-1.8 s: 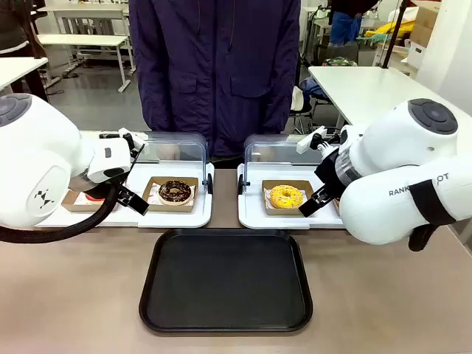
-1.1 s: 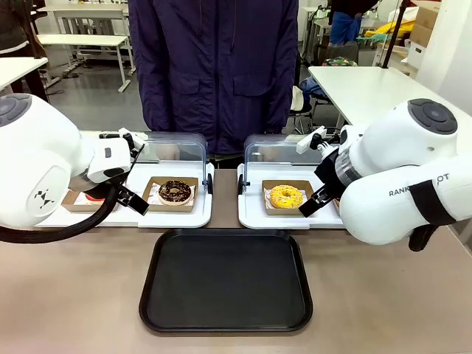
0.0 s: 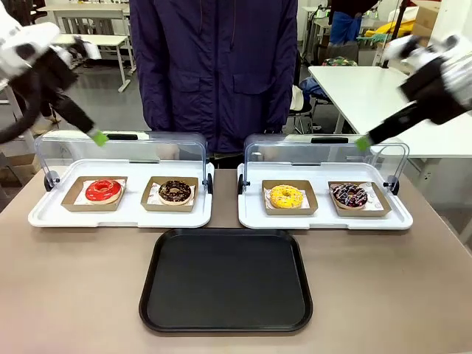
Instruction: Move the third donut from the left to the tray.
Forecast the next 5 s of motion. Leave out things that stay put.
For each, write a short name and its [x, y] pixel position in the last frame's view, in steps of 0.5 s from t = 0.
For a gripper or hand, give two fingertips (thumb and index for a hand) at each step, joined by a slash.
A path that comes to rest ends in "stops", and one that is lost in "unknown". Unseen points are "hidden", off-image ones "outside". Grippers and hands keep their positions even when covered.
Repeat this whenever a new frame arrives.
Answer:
robot's left gripper: [102, 145]/[93, 134] [10, 141]/[25, 126] outside/[0, 132] stops
robot's right gripper: [386, 133]/[363, 144] outside outside outside stops

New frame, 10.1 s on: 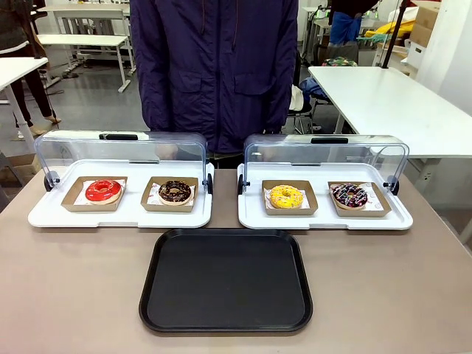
hand on the left: [175, 159]/[169, 167] [176, 159]/[170, 167] [176, 159]/[170, 167] [176, 159]/[170, 167] [176, 159]/[170, 167] [173, 159]/[167, 167] [157, 159]/[151, 166] [145, 159]/[140, 166] [151, 159]/[145, 166] [164, 159]/[159, 166] [168, 159]/[162, 166]
hand on the right: [263, 157]/[268, 164] [263, 158]/[268, 164] [263, 158]/[268, 164] [267, 140]/[274, 153] [288, 101]/[291, 125] [280, 119]/[285, 141] [278, 121]/[284, 141] [276, 123]/[283, 140] [277, 123]/[284, 141] stops
robot's right gripper: outside outside outside outside outside outside outside outside outside [446, 119]/[446, 142] [360, 149]/[362, 178]

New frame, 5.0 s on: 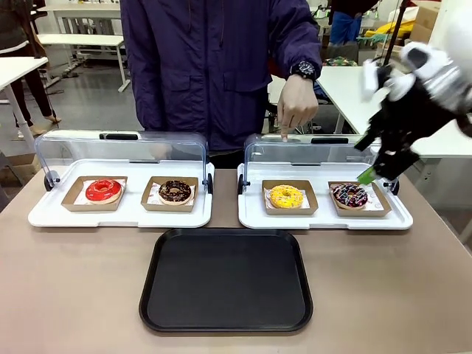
robot's right gripper: [360, 149]/[362, 178] [336, 176]/[341, 204] [335, 173]/[341, 202] [325, 184]/[330, 211] [311, 191]/[316, 217] [305, 194]/[310, 220] [310, 194]/[315, 219] [309, 195]/[313, 221] [308, 210]/[309, 212] [308, 212]/[309, 215] [310, 214]/[310, 214]

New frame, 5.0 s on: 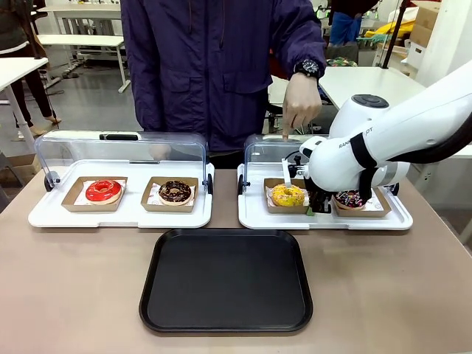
yellow donut in paper box: [291, 195] [291, 195] [290, 181] [291, 171] [285, 185] [266, 208] [246, 231] [231, 251] [231, 257] [232, 263] [232, 262]
hand on the right: [285, 123]/[285, 141] [254, 140]/[257, 153] [259, 155]/[264, 162] stops
robot's right gripper: [310, 214]/[310, 214] [309, 213]/[310, 214] [309, 199]/[310, 199] [311, 192]/[311, 193] [307, 209]/[307, 210] [283, 228]/[283, 228] [266, 256]/[266, 256] [255, 275]/[255, 276] [254, 284]/[255, 285] [255, 282]/[256, 296] [256, 278]/[257, 298]

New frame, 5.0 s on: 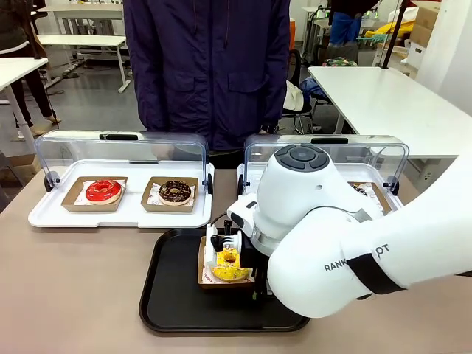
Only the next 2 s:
robot's right gripper: [256, 278]/[257, 298] [266, 246]/[268, 283] [271, 235]/[273, 275] stops

